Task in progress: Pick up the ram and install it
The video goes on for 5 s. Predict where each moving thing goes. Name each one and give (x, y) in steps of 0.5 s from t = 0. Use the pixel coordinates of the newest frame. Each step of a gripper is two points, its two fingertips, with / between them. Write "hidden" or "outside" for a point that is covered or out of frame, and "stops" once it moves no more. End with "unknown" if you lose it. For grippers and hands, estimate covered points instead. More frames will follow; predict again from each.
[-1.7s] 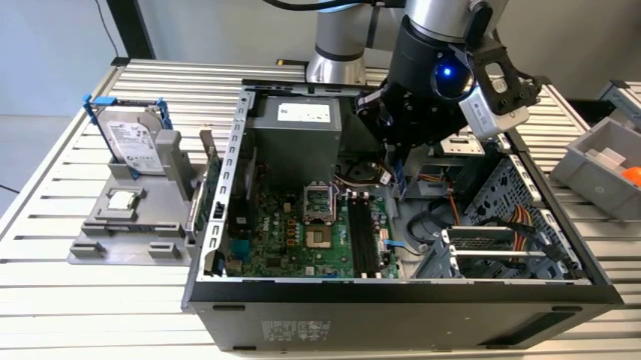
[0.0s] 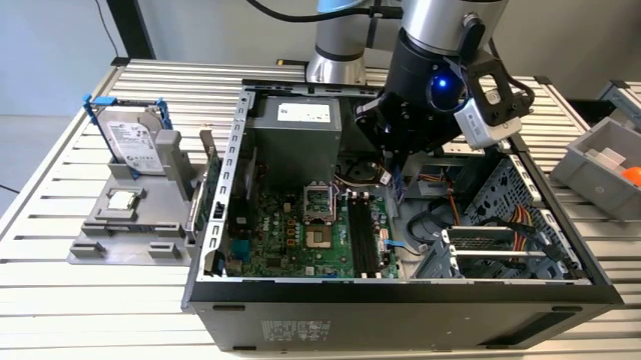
blue RAM stick: (397, 179) (396, 180) (396, 181) (396, 182) (396, 183) (395, 187) (393, 192) (392, 196) (390, 201) (388, 206) (387, 209)
gripper: (393, 168)/(393, 168) (392, 169)/(392, 169) (392, 170)/(392, 170) (392, 170)/(392, 170) (392, 172)/(392, 172) (390, 175)/(390, 175) (389, 180)/(389, 180) (388, 183)/(388, 183) (387, 187)/(387, 187) (386, 192)/(386, 192) (384, 196)/(384, 196)

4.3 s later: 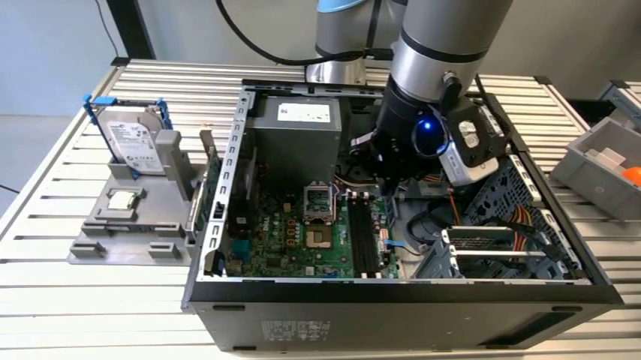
blue RAM stick: (389, 205) (387, 208) (386, 212) (385, 216) (383, 219) (382, 222) (382, 226) (381, 230) (380, 233) stops
gripper: (386, 190)/(386, 190) (385, 195)/(385, 195) (383, 198)/(383, 198) (382, 202)/(382, 202) (381, 206)/(381, 206) (380, 210)/(380, 210) (379, 216)/(379, 216) (379, 219)/(379, 219) (378, 222)/(378, 222) stops

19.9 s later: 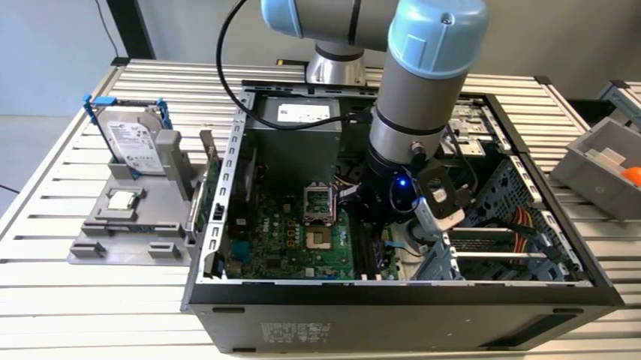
gripper: (374, 234)/(374, 234) (373, 234)/(373, 234) (373, 236)/(373, 236) (373, 236)/(373, 236) (402, 232)/(347, 230) (403, 228)/(347, 226) (406, 221)/(349, 219) (408, 218)/(349, 216) (377, 222)/(377, 222) stops

